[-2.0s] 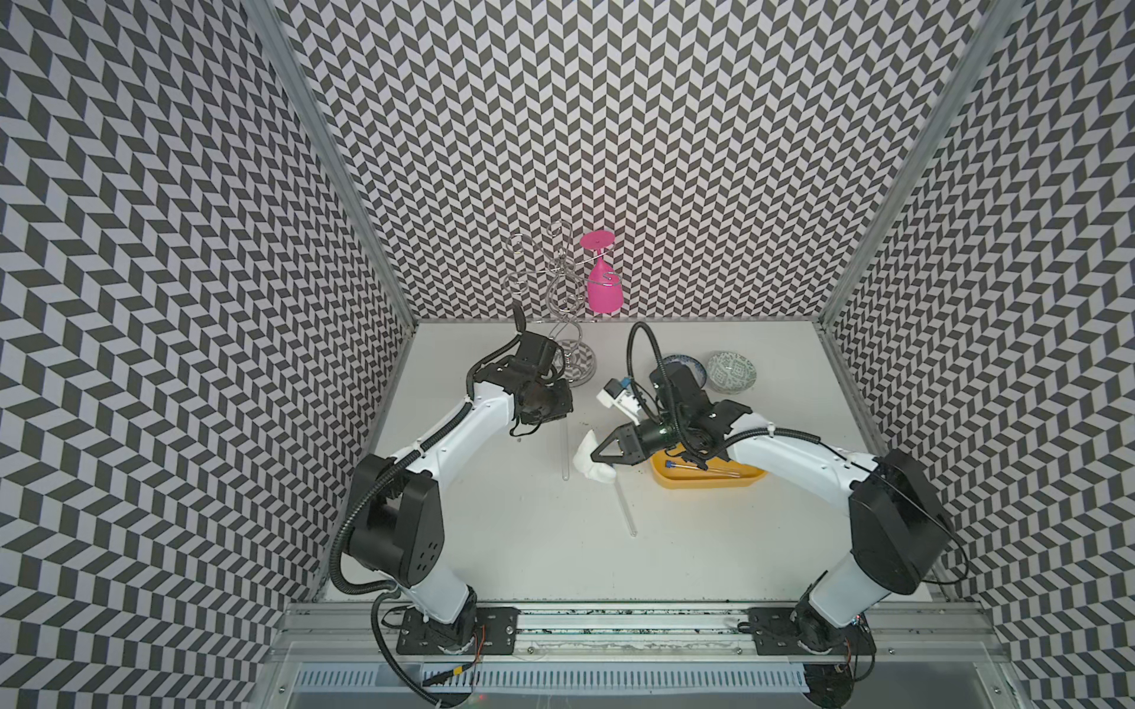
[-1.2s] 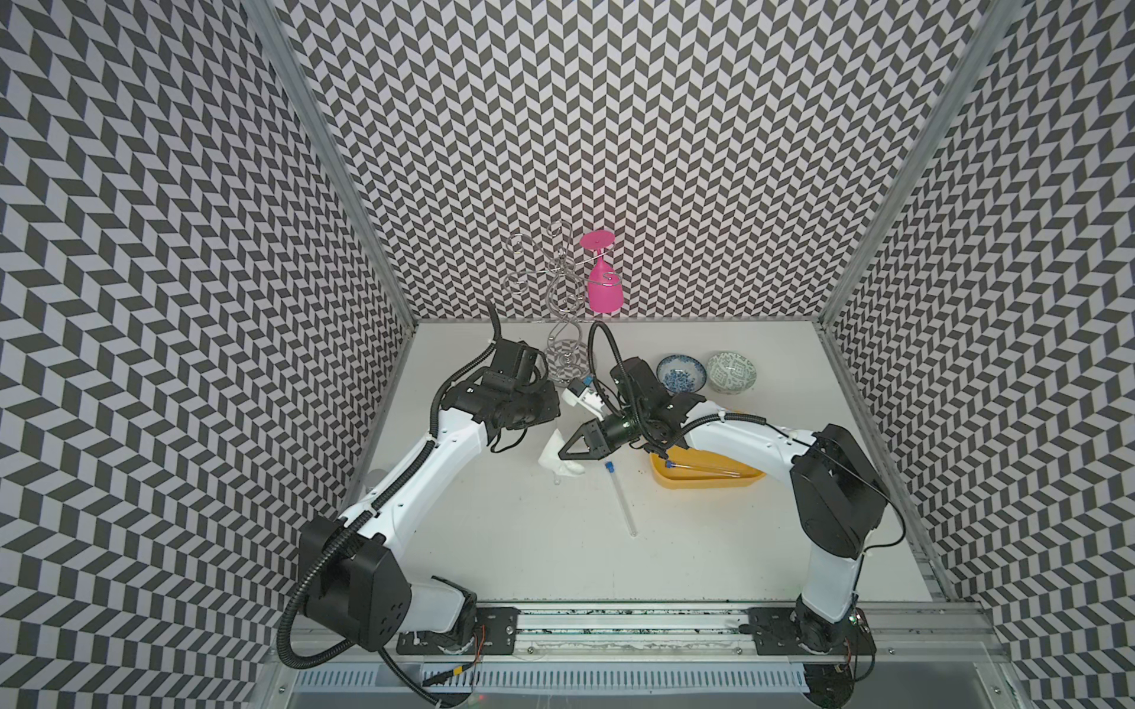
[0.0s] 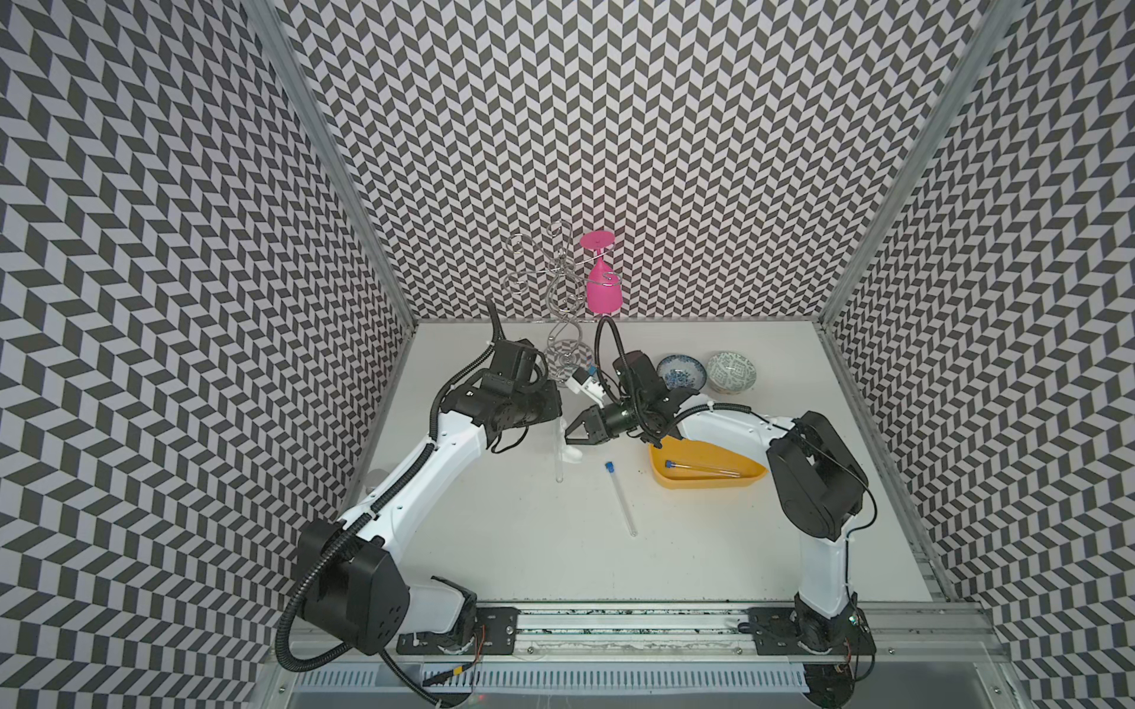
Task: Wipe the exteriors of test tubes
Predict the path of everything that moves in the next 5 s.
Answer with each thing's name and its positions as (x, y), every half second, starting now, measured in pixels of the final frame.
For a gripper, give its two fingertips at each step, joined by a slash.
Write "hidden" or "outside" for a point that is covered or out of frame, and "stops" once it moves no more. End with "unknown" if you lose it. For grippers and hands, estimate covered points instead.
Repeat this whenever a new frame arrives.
blue-capped test tube: (559, 447) (564, 442) (566, 441) (569, 444) (574, 441) (578, 430) (578, 424) stops
white wipe: (569, 443) (568, 448) (564, 443) (579, 424) (585, 425) (587, 436) (587, 436) (589, 435) (582, 417) stops
robot's left gripper: (553, 403)/(559, 402) (554, 397)/(559, 395) (556, 399)/(561, 398) (567, 404)/(572, 403) (564, 398)/(570, 397) (566, 386)/(571, 384) (569, 378)/(574, 376) stops
robot's right gripper: (560, 440)/(560, 440) (569, 448)/(569, 448) (567, 442)/(568, 442) (573, 405)/(573, 405) (579, 424)/(579, 424) (584, 440)/(584, 440) (586, 436)/(586, 437) (584, 433)/(584, 434) (576, 408)/(576, 410) (572, 393)/(572, 394) (575, 393)/(574, 394)

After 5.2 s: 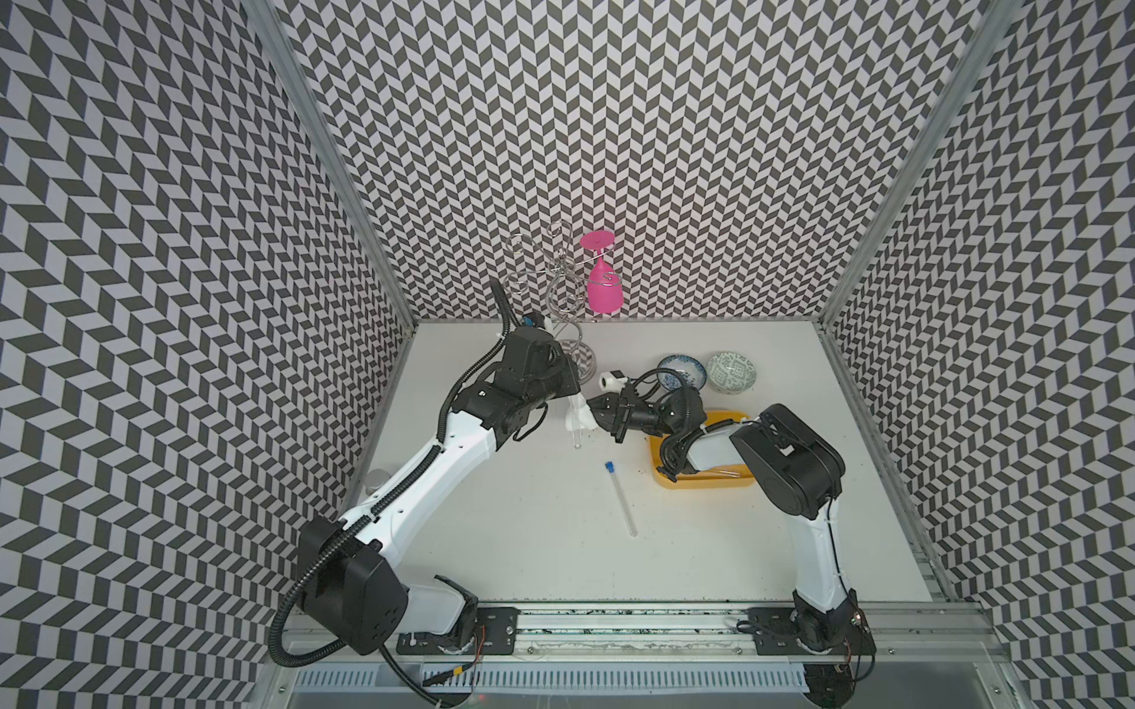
blue-capped test tube: (576, 415) (570, 408) (567, 409) (575, 421) (622, 430) (681, 438) (699, 453) stops
white wipe: (580, 413) (580, 416) (577, 406) (591, 392) (657, 385) (744, 372) (763, 378) (764, 378) (742, 380) (725, 385) (724, 393)
robot's left gripper: (569, 367)/(574, 366) (558, 362)/(563, 360) (556, 361)/(562, 360) (571, 378)/(576, 376) (608, 404)/(614, 403) (706, 402)/(711, 404) (722, 429)/(726, 433) (713, 425)/(733, 443) (665, 365)/(708, 383) (581, 445)/(618, 445) (590, 460)/(624, 460)
robot's right gripper: (574, 406)/(574, 407) (577, 422)/(577, 423) (566, 384)/(567, 385) (587, 396)/(588, 396) (657, 382)/(658, 383) (750, 371)/(751, 371) (759, 380)/(759, 381) (758, 381)/(759, 381) (749, 379)/(749, 379) (720, 391)/(721, 392) (722, 393)/(723, 394)

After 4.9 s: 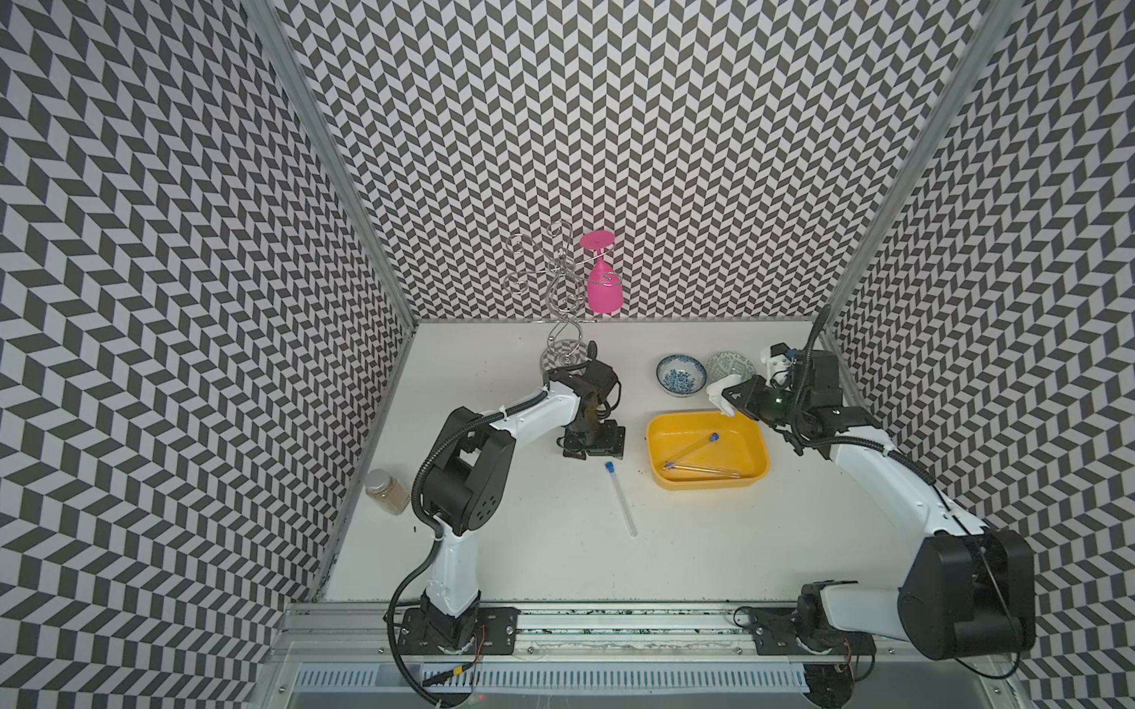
blue-capped test tube: (621, 498) (621, 498) (609, 496) (580, 489) (562, 484) (569, 469) (577, 455) (577, 453) stops
white wipe: (724, 393) (724, 393) (716, 400) (706, 406) (695, 404) (669, 419) (642, 435) (616, 443) (593, 449) (582, 451) (577, 446)
robot's left gripper: (588, 458)/(622, 457) (601, 469)/(626, 470) (607, 470)/(617, 471) (583, 458)/(589, 459) (557, 459)/(579, 459) (566, 459)/(574, 459) (576, 437)/(581, 437) (573, 410)/(577, 409) stops
robot's right gripper: (722, 393)/(723, 393) (722, 393)/(723, 394) (720, 401)/(721, 401) (706, 405)/(707, 405) (695, 404)/(695, 404) (694, 407)/(695, 408) (651, 427)/(652, 427) (605, 458)/(606, 458) (591, 450)/(591, 449) (582, 455)/(583, 455) (572, 446)/(573, 446)

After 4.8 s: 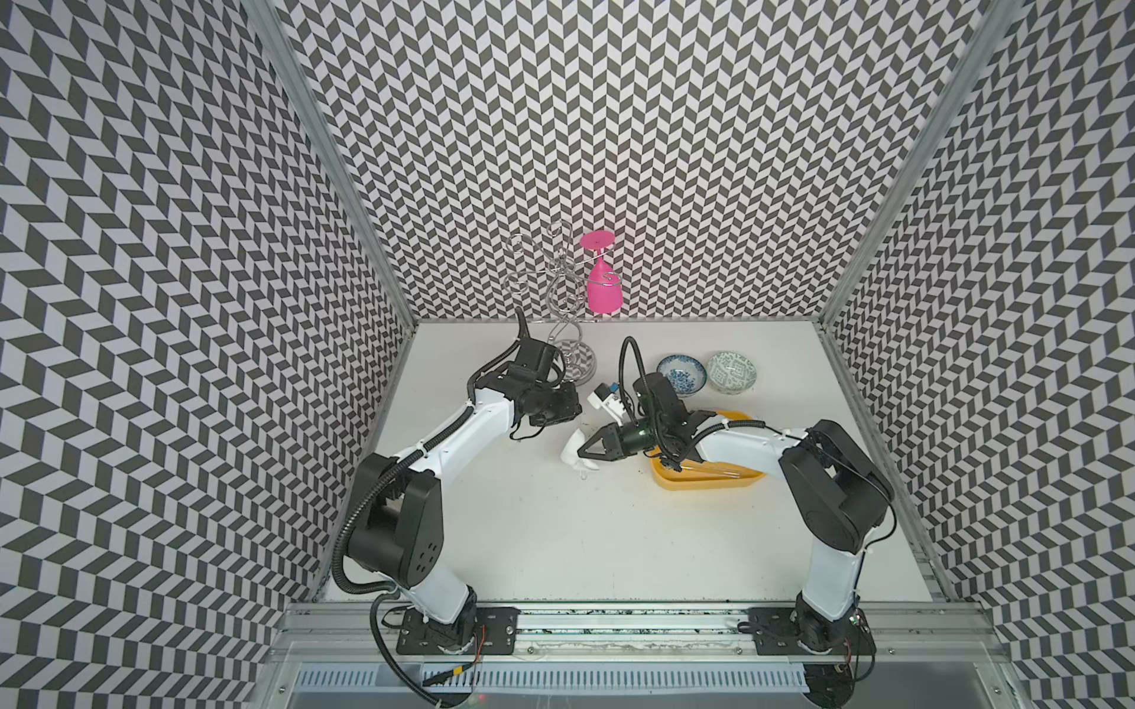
robot's right gripper: (578, 454)/(579, 454) (571, 430)/(571, 430) (578, 441)/(579, 441) (588, 457)/(589, 457) (573, 431)/(574, 431) (572, 428)/(572, 428) (585, 458)/(586, 457) (600, 465)/(601, 465) (589, 453)/(590, 453) (579, 445)/(579, 445) (584, 438)/(584, 439)

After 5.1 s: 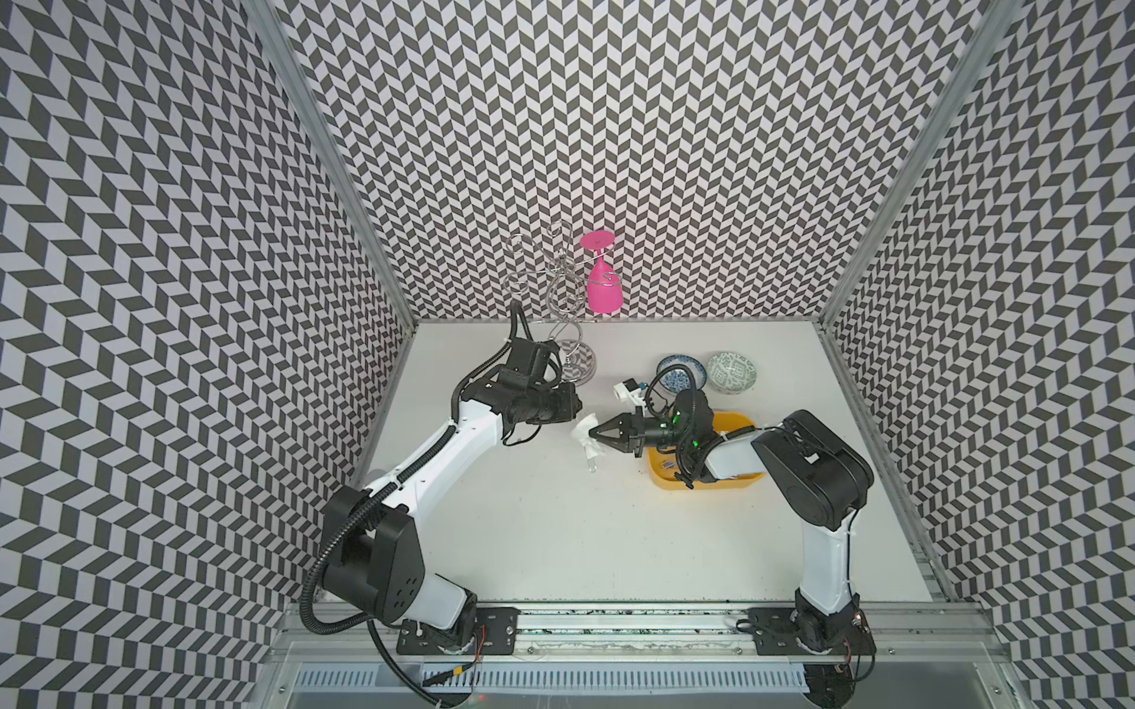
blue-capped test tube: (587, 436) (591, 432) (596, 429) (598, 422) (599, 415) (600, 418) (601, 420) (596, 418) stops
white wipe: (587, 436) (596, 430) (605, 424) (604, 430) (603, 436) (604, 415) (605, 399) (598, 424) (592, 447) (591, 436) (603, 402)
robot's left gripper: (576, 406)/(581, 405) (590, 406)/(594, 406) (591, 394)/(595, 394) (594, 375)/(598, 375) stops
robot's right gripper: (590, 433)/(590, 434) (603, 417)/(603, 418) (600, 421)/(600, 423) (597, 436)/(597, 438) (597, 433)/(597, 434) (589, 405)/(589, 406) (590, 389)/(590, 391) (589, 416)/(589, 418) (587, 445)/(587, 446) (584, 433)/(584, 435) (591, 394)/(591, 396)

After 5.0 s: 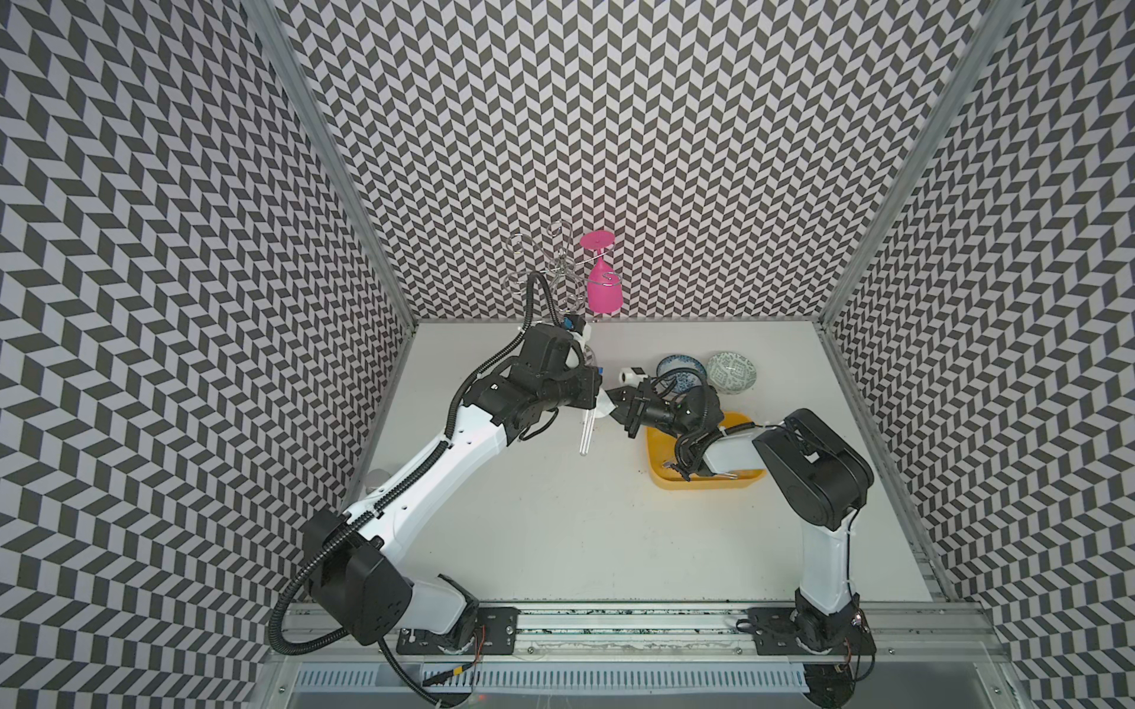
blue-capped test tube: (591, 417) (591, 417) (637, 425) (695, 452) stops
white wipe: (603, 402) (635, 386) (704, 349) (771, 388) (776, 396) (683, 401) (599, 415) (615, 414) (591, 427) stops
robot's left gripper: (594, 378)/(599, 379) (594, 378)/(599, 379) (647, 390)/(651, 391) (717, 425)/(720, 429) (712, 423)/(738, 459) (601, 369)/(646, 385) (514, 406)/(560, 404) (522, 402)/(558, 398) (525, 398)/(562, 393) (518, 392)/(554, 385) (457, 404)/(501, 395)
robot's right gripper: (591, 394)/(591, 396) (633, 382)/(633, 383) (704, 348)/(704, 349) (773, 391)/(774, 392) (776, 400)/(777, 401) (702, 385)/(703, 386) (590, 414)/(625, 410) (609, 392)/(619, 391) (594, 393)/(629, 387) (679, 367)/(717, 373) (767, 417)/(809, 429)

